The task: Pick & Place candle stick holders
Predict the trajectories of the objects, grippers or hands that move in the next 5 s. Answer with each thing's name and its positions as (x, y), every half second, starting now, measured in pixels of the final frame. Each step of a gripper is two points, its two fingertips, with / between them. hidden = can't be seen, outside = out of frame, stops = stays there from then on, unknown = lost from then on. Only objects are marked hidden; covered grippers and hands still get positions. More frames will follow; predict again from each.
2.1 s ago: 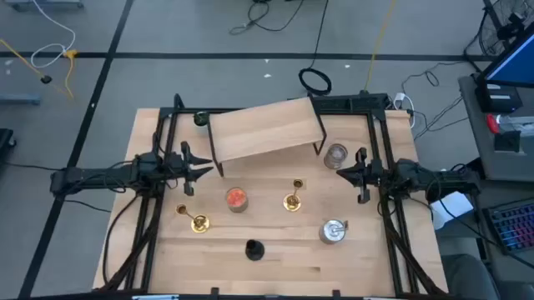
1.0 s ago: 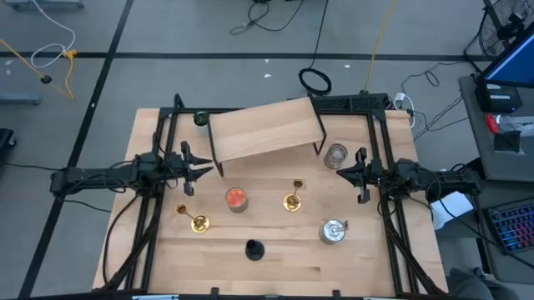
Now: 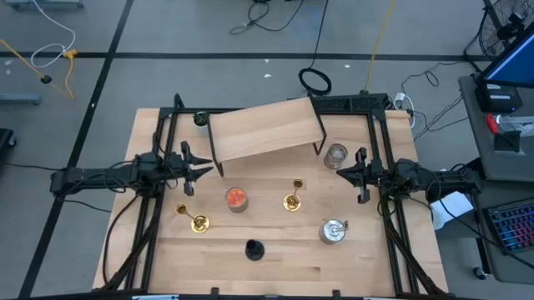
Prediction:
robot's right gripper: (335, 175)/(335, 174) (335, 175)/(335, 174) (335, 175)/(335, 174) (335, 175)/(335, 174) (335, 175)/(335, 174) (335, 175)/(335, 174) (335, 175)/(335, 174) (335, 175)/(335, 174) (335, 174)/(335, 174) (348, 164)/(348, 164) (347, 158)/(347, 158)

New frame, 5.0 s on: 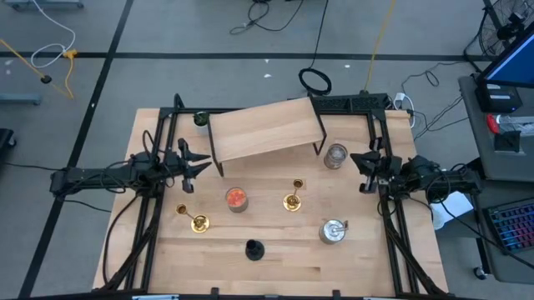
gold candlestick holder: (293, 197) (293, 197) (293, 197) (293, 196) (293, 195) (295, 189) (302, 179) (303, 146) (303, 115) (305, 91) (305, 90)
robot's right gripper: (347, 158)/(347, 158) (337, 175)/(337, 166) (312, 184)/(311, 173) (297, 189)/(296, 178) (291, 189)/(291, 180) (291, 184)/(291, 183) (303, 173)/(302, 172) (304, 144)/(304, 143) (306, 90)/(306, 89) (305, 78)/(306, 77) (306, 78)/(306, 77)

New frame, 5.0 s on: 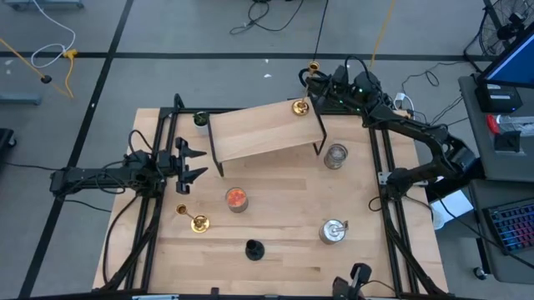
robot's left gripper: (207, 154)/(208, 168) (207, 154)/(208, 168) (210, 157)/(211, 171) (211, 175)/(207, 189) (209, 188)/(203, 202) (210, 179)/(207, 193) stops
robot's right gripper: (306, 78)/(306, 77) (304, 80)/(308, 76) (310, 96)/(313, 87) (305, 149)/(305, 139) (305, 173)/(302, 163) (293, 188)/(290, 177) (279, 198)/(274, 188) (282, 211)/(276, 202) (277, 224)/(273, 214) (262, 249)/(256, 239) (257, 250)/(253, 240)

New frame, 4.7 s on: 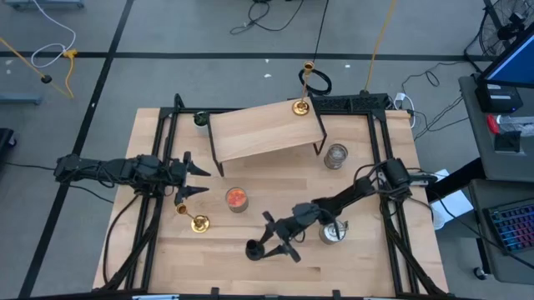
black candlestick holder: (255, 250) (255, 250) (255, 250) (255, 250) (252, 244) (258, 192) (266, 134) (264, 115) (267, 109) stops
robot's right gripper: (261, 256)/(255, 247) (256, 250)/(252, 240) (254, 252)/(250, 242) (250, 255)/(246, 247) (245, 244)/(245, 242) (250, 192)/(251, 191) (264, 120)/(265, 119) (262, 105)/(263, 105) (266, 99)/(267, 98) (265, 100)/(268, 98) (260, 109)/(266, 103)

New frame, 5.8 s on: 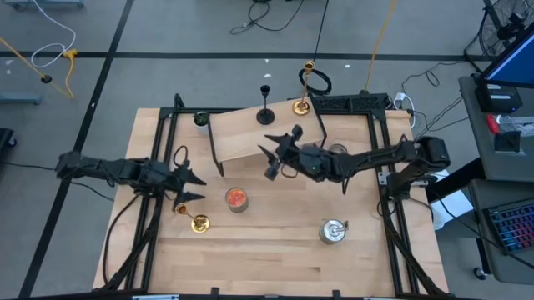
gold candlestick holder: (194, 218) (194, 218) (194, 218) (194, 217) (199, 207) (207, 175) (215, 143) (220, 121) (223, 114) (224, 108) (224, 109)
robot's left gripper: (206, 185)/(204, 197) (200, 204)/(194, 217) (201, 213)/(194, 225) (197, 220)/(197, 221) (204, 209)/(204, 210) (209, 177)/(209, 178) (213, 131)/(213, 131) (225, 113)/(225, 113) (221, 108)/(222, 108) stops
robot's right gripper: (259, 144)/(265, 135) (258, 152)/(263, 143) (258, 153)/(263, 143) (258, 153)/(263, 143) (258, 153)/(263, 143) (258, 153)/(263, 144) (258, 153)/(263, 144) (258, 154)/(264, 145) stops

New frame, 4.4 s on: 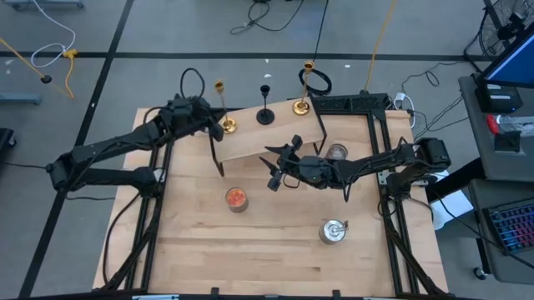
glass jar with orange candle: (237, 200) (237, 200) (237, 200) (237, 200) (237, 200) (237, 200) (237, 200) (237, 199) (239, 192) (244, 185) (232, 154)
robot's left gripper: (222, 110)/(224, 112) (221, 109)/(223, 111) (211, 117)/(213, 119) (208, 176)/(206, 179) (216, 210)/(214, 213) (228, 209)/(227, 213) (237, 199)/(233, 210) (235, 201)/(233, 207) (235, 202)/(235, 202) (242, 192)/(242, 192) (233, 150)/(233, 150)
robot's right gripper: (260, 157)/(265, 147) (260, 157)/(265, 148) (260, 164)/(265, 155) (261, 201)/(263, 190) (262, 207)/(264, 196) stops

